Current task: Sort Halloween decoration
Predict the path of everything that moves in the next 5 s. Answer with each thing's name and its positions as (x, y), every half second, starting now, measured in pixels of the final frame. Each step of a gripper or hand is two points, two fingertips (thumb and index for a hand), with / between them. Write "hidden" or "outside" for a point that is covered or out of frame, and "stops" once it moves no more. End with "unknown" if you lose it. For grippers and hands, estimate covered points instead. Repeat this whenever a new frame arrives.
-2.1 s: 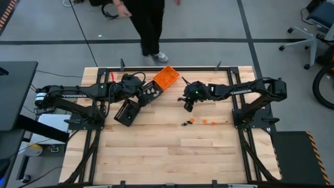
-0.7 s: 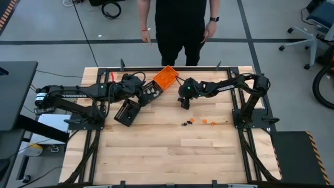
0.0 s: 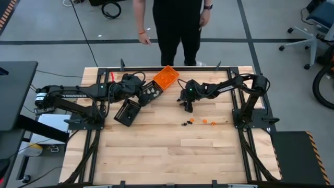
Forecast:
black spider decoration: (180, 100) (177, 103) (176, 104) (170, 106) (163, 108) (151, 109) (137, 111) (129, 112) (129, 114) stops
hand on the left: (150, 43)/(147, 44) (189, 32)/(185, 35) (231, 15)/(226, 20) outside outside outside outside outside outside outside outside
hand on the right: (200, 23)/(200, 28) (209, 5)/(209, 8) outside outside outside outside outside outside outside outside outside
robot's right gripper: (180, 106)/(180, 100) (177, 107)/(177, 102) (176, 107)/(177, 105) (175, 106)/(175, 105) (164, 109)/(164, 107) (143, 117)/(143, 115) (128, 113)/(128, 112) (128, 112)/(128, 110) (129, 117)/(129, 113) (132, 115)/(132, 114) (147, 115)/(147, 115)

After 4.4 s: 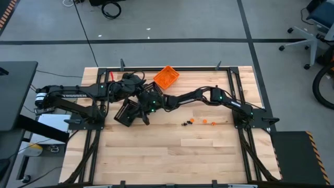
orange pumpkin decoration: (205, 121) (205, 121) (205, 121) (205, 121) (205, 121) hidden hidden hidden hidden hidden (181, 104)
robot's right gripper: (131, 116)/(131, 114) (143, 115)/(143, 115) (164, 113)/(164, 113) (189, 117)/(188, 115) (207, 118)/(205, 113) (206, 121)/(205, 116) (206, 125)/(205, 118) (205, 124)/(204, 119) (203, 125)/(202, 122) (195, 118)/(194, 115) (180, 105)/(179, 102)

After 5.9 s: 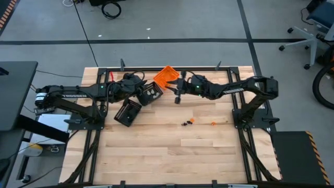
orange pumpkin decoration: (168, 85) (163, 80) stops
robot's right gripper: (166, 85)/(167, 82) (161, 80)/(162, 77) (163, 80)/(165, 76) (163, 80)/(165, 76) (166, 88)/(167, 84) (182, 110)/(182, 106) (193, 123)/(192, 118) (192, 125)/(191, 120) (193, 125)/(191, 118) (193, 126)/(191, 120) (189, 123)/(188, 120)

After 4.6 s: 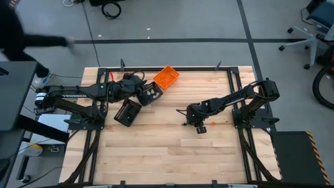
orange pumpkin decoration: hidden hidden hidden (173, 93) (170, 79) (165, 77) stops
robot's right gripper: (192, 125)/(191, 121) (188, 122)/(187, 119) (179, 111)/(178, 107) (171, 95)/(171, 92) (168, 80)/(168, 77) (162, 79)/(163, 75) (163, 80)/(165, 77) (164, 77)/(166, 72) (172, 94)/(173, 89) (188, 115)/(187, 110) (183, 126)/(180, 120)

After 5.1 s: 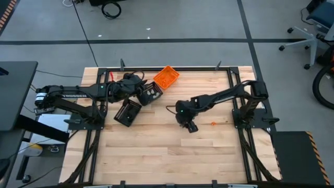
black spider decoration: (182, 124) hidden hidden (160, 118) (151, 116) (137, 113) (128, 111) (128, 113) stops
robot's right gripper: (183, 128)/(180, 121) (182, 127)/(180, 124) (181, 126)/(180, 125) (169, 121)/(169, 119) (148, 117)/(148, 116) (129, 110)/(129, 109) (125, 114)/(126, 110) (129, 119)/(128, 115) (131, 117)/(131, 116) (142, 113)/(142, 113) (168, 115)/(168, 115)

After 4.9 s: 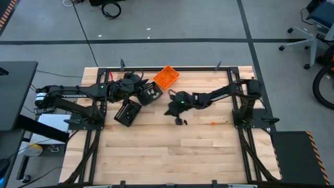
orange spider decoration: (213, 124) (213, 124) hidden hidden hidden hidden hidden hidden (174, 99) (169, 91) (162, 78)
robot's right gripper: (164, 115)/(163, 114) (191, 113)/(191, 112) (211, 119)/(211, 116) (214, 125)/(213, 119) (213, 126)/(215, 120) (213, 127)/(215, 121) (212, 125)/(213, 122) (196, 119)/(196, 116) (178, 108)/(178, 105) (165, 96)/(165, 94) (161, 79)/(162, 77)

